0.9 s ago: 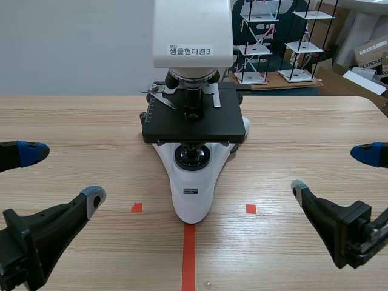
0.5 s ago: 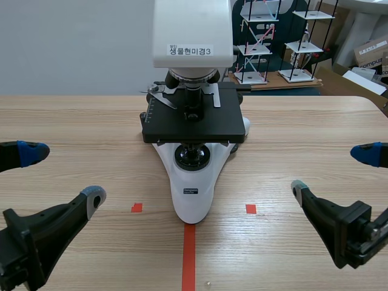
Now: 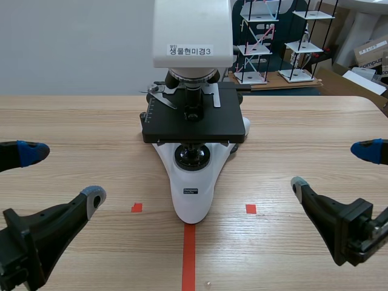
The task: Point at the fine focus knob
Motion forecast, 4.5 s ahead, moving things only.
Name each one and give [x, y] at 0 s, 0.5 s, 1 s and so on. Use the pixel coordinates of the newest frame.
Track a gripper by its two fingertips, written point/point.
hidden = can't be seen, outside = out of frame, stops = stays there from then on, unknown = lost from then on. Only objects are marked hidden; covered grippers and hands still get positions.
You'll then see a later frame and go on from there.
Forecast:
robot's right gripper: [307, 178]/[363, 146] [352, 142]/[366, 135] [376, 101]/[377, 101] [324, 85]/[324, 85] [308, 80]/[309, 80] [287, 86]/[287, 86] stops

